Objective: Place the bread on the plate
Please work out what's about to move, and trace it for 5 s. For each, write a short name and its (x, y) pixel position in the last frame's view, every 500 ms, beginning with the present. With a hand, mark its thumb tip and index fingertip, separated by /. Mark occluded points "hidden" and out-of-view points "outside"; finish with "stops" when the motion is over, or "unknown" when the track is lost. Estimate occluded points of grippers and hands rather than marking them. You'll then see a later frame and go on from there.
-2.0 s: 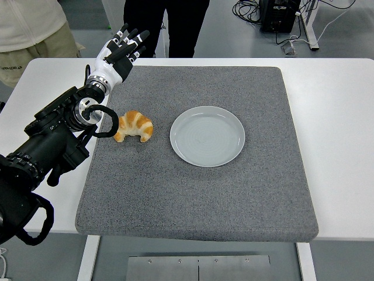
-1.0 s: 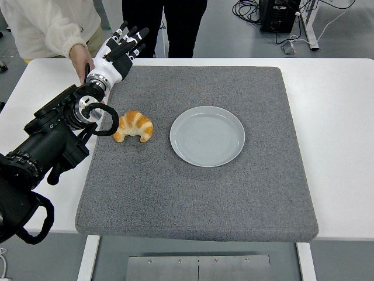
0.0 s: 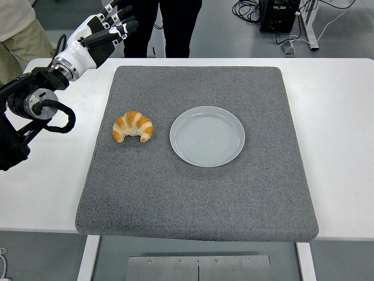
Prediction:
croissant bread: (133, 126) (133, 126) (133, 126) (133, 126) (133, 126) (133, 126) (133, 126) (137, 123) (128, 88) (120, 44) (145, 40)
black and white robot hand: (119, 36)/(138, 24) (147, 55)/(141, 17) (133, 91)/(137, 33) (126, 130)/(141, 78) (126, 142)/(141, 94) (134, 141)/(148, 93) (137, 139)/(149, 91) (141, 135)/(151, 109) (133, 100)/(143, 79) (127, 58)/(138, 34) (150, 55)/(164, 31)

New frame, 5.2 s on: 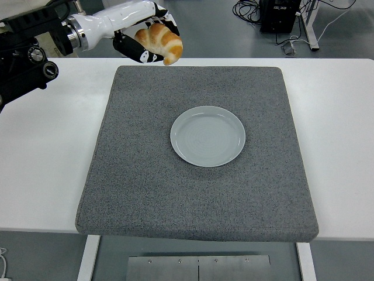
croissant bread: (159, 43) (196, 66) (217, 102) (212, 125) (210, 134) (208, 135) (209, 131) stops
black and white robot hand: (163, 58)/(179, 35) (197, 81)/(217, 60) (218, 114)/(238, 99) (213, 136)/(231, 122) (211, 144)/(228, 131) (209, 145)/(226, 131) (210, 142)/(230, 123) (204, 138)/(240, 96) (203, 81)/(233, 21) (187, 28)/(192, 0) (159, 8)/(163, 2)

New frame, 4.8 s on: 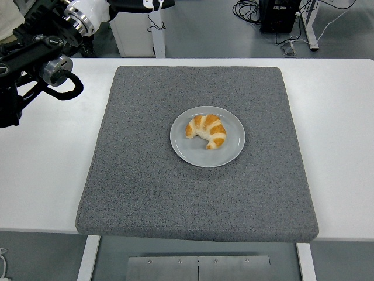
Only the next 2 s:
black and white robot hand: (174, 2)/(169, 0) (136, 18)/(152, 6) (134, 44)/(148, 32) (135, 60)/(148, 48) (119, 64)/(133, 51)

